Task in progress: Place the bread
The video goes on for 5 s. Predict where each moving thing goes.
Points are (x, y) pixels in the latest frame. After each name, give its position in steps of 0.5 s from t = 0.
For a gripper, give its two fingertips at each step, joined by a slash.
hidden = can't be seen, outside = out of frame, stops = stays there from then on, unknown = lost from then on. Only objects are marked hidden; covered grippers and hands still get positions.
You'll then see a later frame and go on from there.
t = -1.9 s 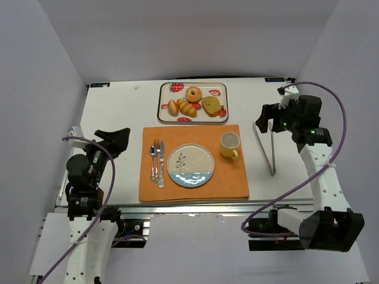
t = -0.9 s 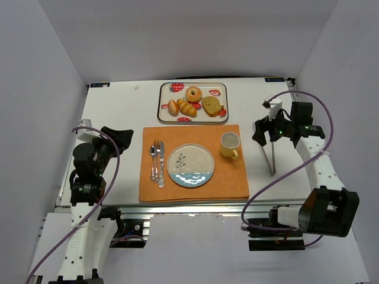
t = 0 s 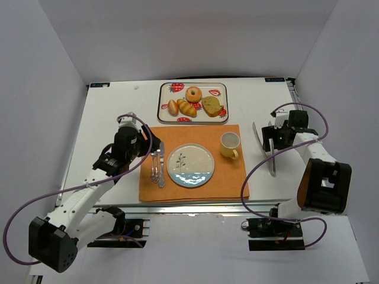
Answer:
metal tongs: (266, 148) (267, 148) (271, 146) (266, 117) (249, 105) (235, 112) (231, 113) (230, 114) (230, 116) (227, 113) (225, 118)
bread slice: (212, 106) (212, 106) (212, 106) (212, 106) (212, 106) (212, 106) (212, 106) (212, 106) (211, 105) (208, 104) (197, 101)
robot's left gripper: (145, 144)/(158, 140) (140, 142)/(153, 137) (137, 142)/(150, 136) (134, 140)/(147, 134) (134, 140)/(147, 133) (132, 140)/(145, 133) stops
robot's right gripper: (264, 148)/(281, 145) (263, 152)/(276, 150) (269, 149)/(271, 149) (264, 122)/(269, 120) (246, 110)/(251, 106) (229, 117)/(233, 112) (228, 116)/(233, 111) (227, 120)/(232, 114) (230, 120)/(233, 116) (230, 119)/(230, 118) (228, 116)/(229, 114)

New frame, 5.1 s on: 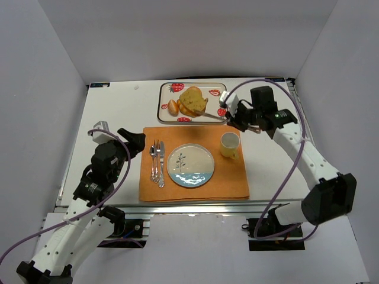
metal tongs: (225, 120) (224, 161) (226, 167) (223, 159) (215, 118) (217, 116) (215, 118) (214, 115) (213, 117) (218, 116) (227, 125)
bread slice: (193, 101) (187, 153) (189, 162) stops
robot's right gripper: (227, 123)/(228, 122) (226, 163)/(226, 162) (226, 171)/(227, 166) (224, 167)/(225, 161) (214, 121)/(217, 116) (216, 120)/(220, 116) (215, 124)/(220, 118) (214, 121)/(220, 115) (213, 122)/(219, 117) (217, 118)/(219, 117) (227, 122)/(229, 120)

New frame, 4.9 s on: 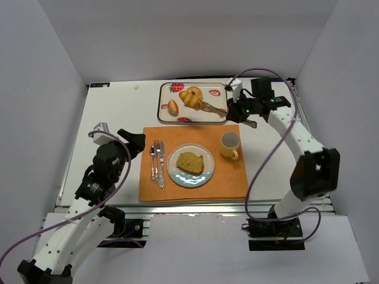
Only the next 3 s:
metal tongs: (227, 114) (228, 150) (232, 161) (234, 160) (231, 152) (268, 121) (271, 142)
striped bread roll: (190, 99) (184, 142) (191, 155) stops
robot's left gripper: (132, 142)/(143, 134) (134, 142)/(145, 135) (132, 142)/(143, 135) (132, 142)/(143, 135) (137, 139)/(140, 138) (140, 144)/(148, 139) (141, 146)/(151, 141)
robot's right gripper: (227, 118)/(228, 116) (229, 160)/(230, 157) (232, 166)/(234, 160) (232, 166)/(236, 157) (230, 155)/(232, 152) (267, 121)/(270, 121) (267, 147)/(281, 147)

